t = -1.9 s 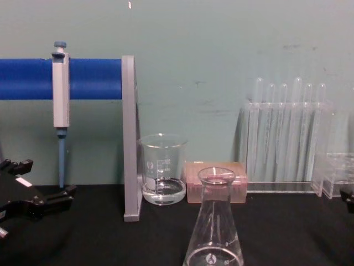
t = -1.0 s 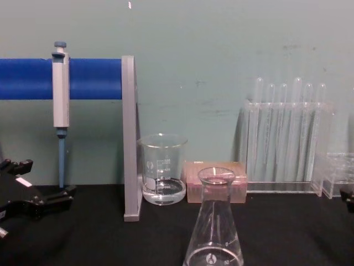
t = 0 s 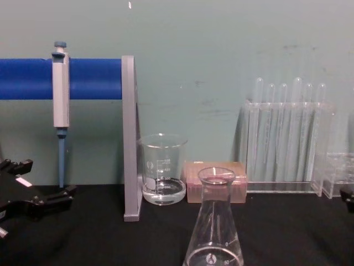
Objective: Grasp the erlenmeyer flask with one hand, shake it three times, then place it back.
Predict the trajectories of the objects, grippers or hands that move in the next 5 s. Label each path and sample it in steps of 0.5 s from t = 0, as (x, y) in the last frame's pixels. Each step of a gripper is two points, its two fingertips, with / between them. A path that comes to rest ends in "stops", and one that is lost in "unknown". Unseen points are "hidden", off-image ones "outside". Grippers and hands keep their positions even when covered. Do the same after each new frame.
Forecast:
robot's right gripper: (346, 191)/outside (348, 193)/outside outside (348, 213)/outside (294, 219)/(326, 195) (251, 225)/(279, 197) (226, 223)/(252, 195) (213, 218)/(239, 191) (201, 210)/(227, 183) (195, 206)/(221, 180) (192, 206)/(218, 180)

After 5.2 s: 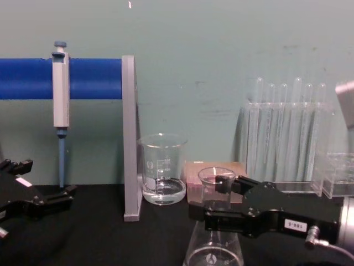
glass Erlenmeyer flask: (214, 231) (214, 231) (214, 231) (214, 231) (213, 231) (213, 232) (213, 232) (213, 226) (213, 198) (213, 175) (213, 168)
robot's right gripper: (190, 206)/(216, 180) (188, 205)/(214, 180) (188, 205)/(215, 180) (189, 205)/(214, 180) (194, 199)/(208, 184) (195, 197)/(207, 186) (195, 197)/(207, 186) (196, 192)/(209, 181) (196, 158)/(209, 149) (199, 130)/(215, 123) (206, 117)/(222, 110)

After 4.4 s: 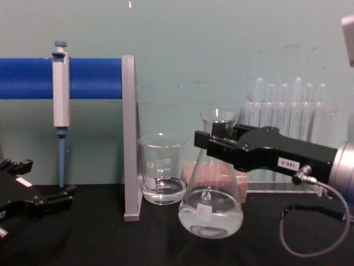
glass Erlenmeyer flask: (213, 176) (213, 169) (213, 163) (182, 172) (152, 182) (170, 176) (244, 162) (318, 156) (278, 162) (211, 171) (158, 178)
robot's right gripper: (198, 134)/(213, 126) (206, 117)/(222, 111) (203, 118)/(219, 112) (164, 129)/(180, 121) (128, 139)/(144, 129) (147, 131)/(164, 123) (237, 119)/(255, 113) (316, 114)/(337, 109) (292, 114)/(312, 108) (192, 124)/(210, 116) (132, 133)/(150, 124)

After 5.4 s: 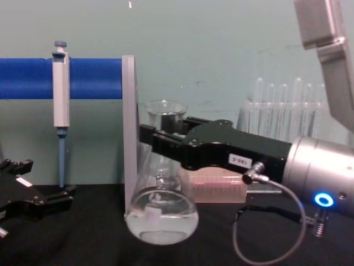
glass Erlenmeyer flask: (163, 175) (256, 157) (305, 159) (333, 161) (271, 165) (209, 170) (193, 172) (190, 186) (193, 204) (195, 218) (195, 227)
robot's right gripper: (144, 129)/(162, 120) (242, 115)/(261, 109) (324, 118)/(344, 113) (330, 118)/(351, 113) (246, 120)/(264, 114) (185, 126)/(203, 119) (176, 128)/(194, 120) (171, 141)/(188, 133) (174, 163)/(190, 153) (174, 178)/(190, 168) (174, 188)/(189, 178)

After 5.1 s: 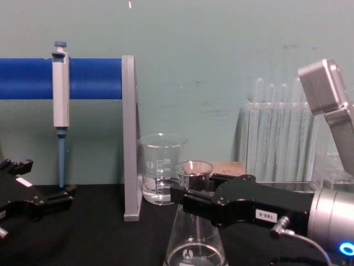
glass Erlenmeyer flask: (195, 228) (195, 234) (195, 236) stops
robot's right gripper: (174, 189)/(190, 179) (174, 196)/(190, 186) (175, 199)/(190, 189) (175, 200)/(190, 190) (175, 200)/(190, 190) (170, 205)/(194, 189) (166, 208)/(199, 185) (166, 207)/(199, 185) (174, 219)/(207, 196) (223, 214)/(256, 191) (282, 176)/(322, 159)

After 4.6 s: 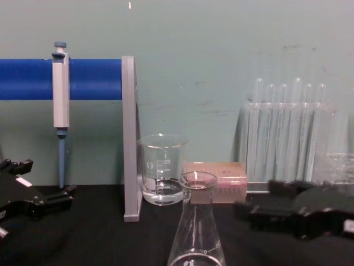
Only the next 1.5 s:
robot's right gripper: (238, 207)/(271, 185) (285, 176)/(327, 159) (289, 191)/(331, 179) (285, 197)/(326, 186)

